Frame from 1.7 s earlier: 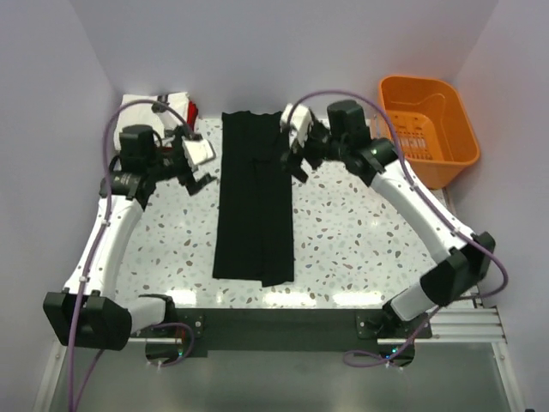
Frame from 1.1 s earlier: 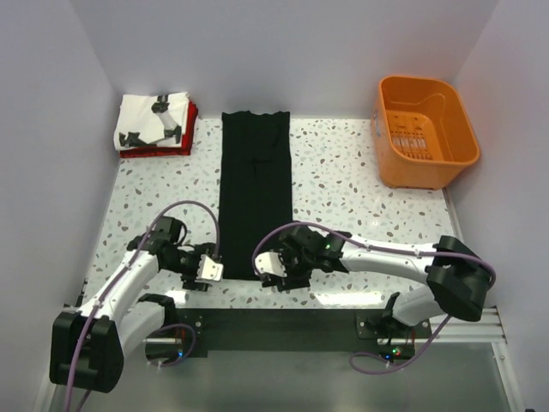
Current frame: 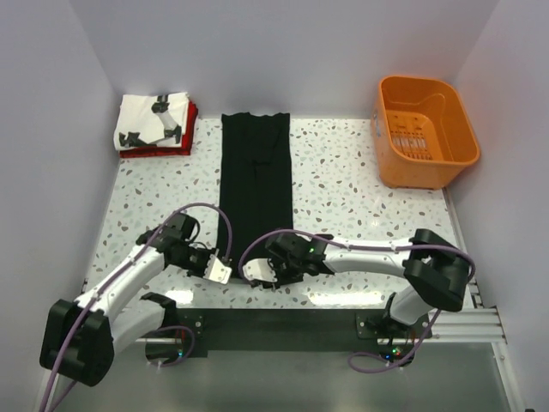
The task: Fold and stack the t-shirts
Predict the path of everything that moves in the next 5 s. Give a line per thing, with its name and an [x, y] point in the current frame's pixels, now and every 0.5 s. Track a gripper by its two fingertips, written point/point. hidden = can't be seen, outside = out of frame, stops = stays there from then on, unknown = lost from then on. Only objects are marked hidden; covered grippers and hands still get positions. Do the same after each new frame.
black t-shirt: [256, 197] [257, 185] [256, 174] [255, 168] [253, 167] [253, 164] stops
robot's left gripper: [221, 271]/[221, 271] [225, 236]/[225, 236] [227, 185]/[227, 185] [229, 172]/[229, 172] [226, 170]/[226, 170] [215, 157]/[218, 174] [210, 187]/[212, 202] [219, 205]/[219, 219] [219, 210]/[219, 210] [219, 210]/[219, 210] [220, 200]/[220, 200]
robot's right gripper: [281, 279]/[280, 279] [283, 233]/[283, 233] [280, 187]/[280, 187] [278, 175]/[278, 175] [276, 171]/[276, 171] [279, 171]/[279, 157] [273, 199]/[273, 195] [274, 221]/[273, 215] [275, 218]/[275, 213] [281, 217]/[281, 213] [285, 203]/[285, 203]

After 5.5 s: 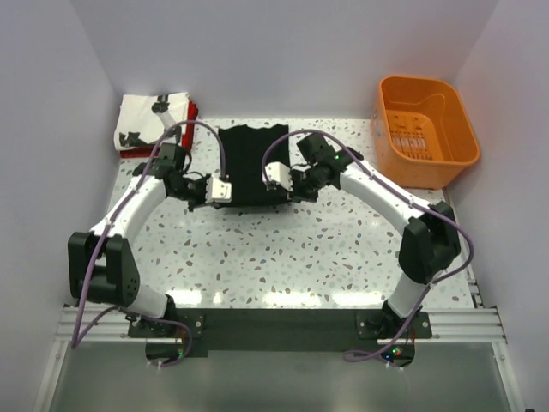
black t-shirt: [253, 166] [261, 219] [262, 221] [261, 219] [261, 240] [259, 254] [259, 255] [259, 255] [259, 255] [258, 252] [259, 246]
robot's left gripper: [220, 204]/[220, 204] [216, 232]/[216, 232] [224, 200]/[224, 200] [230, 183]/[230, 183] [233, 205]/[233, 205] [231, 214]/[230, 225] [261, 212]/[260, 224] [262, 227]/[261, 230] [260, 228]/[260, 228] [261, 221]/[261, 221] [263, 211]/[263, 211]
robot's right gripper: [293, 200]/[293, 200] [303, 227]/[303, 227] [302, 205]/[302, 205] [299, 190]/[299, 190] [296, 198]/[296, 198] [297, 222]/[297, 215] [276, 201]/[277, 200] [268, 203]/[269, 203] [260, 219]/[261, 218] [260, 226]/[261, 226] [261, 228]/[261, 228]

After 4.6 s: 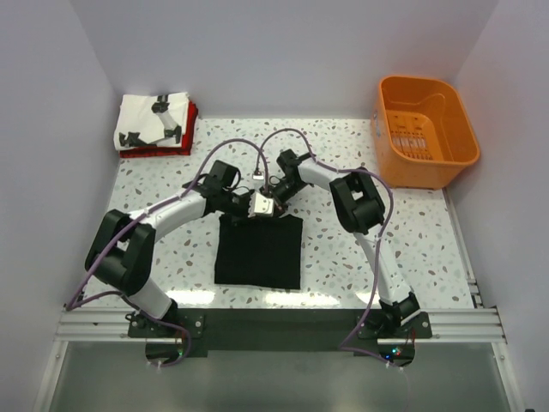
black t-shirt: [258, 251] [259, 246] [260, 243] [260, 243] [260, 243] [260, 242] [262, 235] [264, 226] [264, 215] stops
robot's left gripper: [262, 219]/[262, 219] [263, 210]/[263, 210] [264, 205]/[264, 205] [257, 185]/[258, 201] [224, 175]/[231, 194] [223, 195]/[232, 205] [228, 204]/[230, 206] [227, 193]/[227, 193] [215, 178]/[223, 183] [248, 236]/[253, 238] [241, 245]/[244, 241]
robot's right gripper: [261, 227]/[261, 227] [261, 228]/[261, 228] [261, 228]/[262, 228] [261, 214]/[262, 213] [277, 190]/[282, 184] [295, 211]/[301, 205] [300, 216]/[302, 215] [301, 195]/[301, 195] [294, 180]/[303, 172] [285, 233]/[289, 231] [297, 243]/[300, 243]

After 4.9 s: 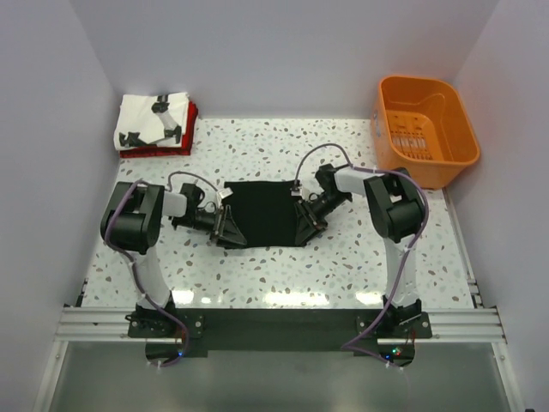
black t-shirt: [264, 215] [265, 214] [265, 214] [265, 214] [266, 212] [264, 212] [261, 214] [254, 207] [245, 191] [220, 144] [205, 136]
robot's left gripper: [242, 245]/[245, 241] [189, 211]/[197, 210] [180, 219]/[189, 214] [178, 221]/[188, 215] [183, 228]/[194, 219] [204, 229]/[213, 215] [227, 226]/[233, 212] [237, 214]/[240, 208] [226, 177]/[228, 176] [204, 134]/[208, 134] [191, 123]/[194, 124]
robot's right gripper: [296, 243]/[300, 243] [288, 215]/[294, 210] [225, 250]/[227, 240] [229, 254]/[230, 245] [231, 243]/[231, 243] [228, 238]/[228, 238] [224, 236]/[224, 236] [216, 229]/[216, 229] [235, 212]/[245, 193] [272, 208]/[284, 188] [274, 211]/[286, 190]

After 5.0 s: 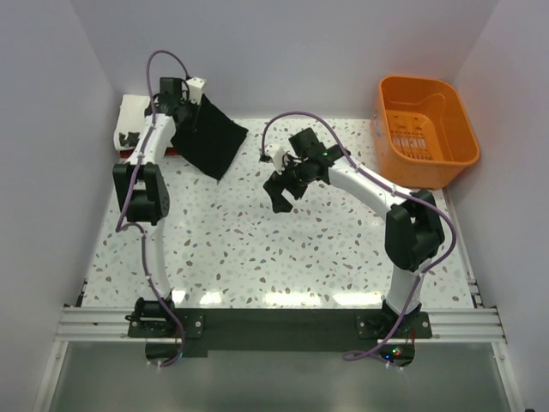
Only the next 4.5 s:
black t-shirt: [206, 137] [187, 112] [183, 107] [181, 103] [176, 100] [166, 103] [163, 110] [161, 116] stops
robot's left gripper: [192, 124]/[194, 125] [178, 97]/[181, 98] [177, 95]/[180, 95] [174, 88]/[177, 89] [166, 88]/[168, 89] [151, 92]/[153, 93] [142, 94]/[144, 95] [113, 88]/[139, 97] [104, 78]/[136, 88] [186, 123]/[212, 138]
robot's right gripper: [274, 211]/[286, 190] [275, 211]/[288, 190] [276, 211]/[288, 190] [275, 210]/[288, 190] [275, 210]/[288, 189] [274, 208]/[286, 187] [272, 205]/[284, 185] [272, 204]/[285, 184] [294, 180]/[311, 163] [354, 162]/[381, 149]

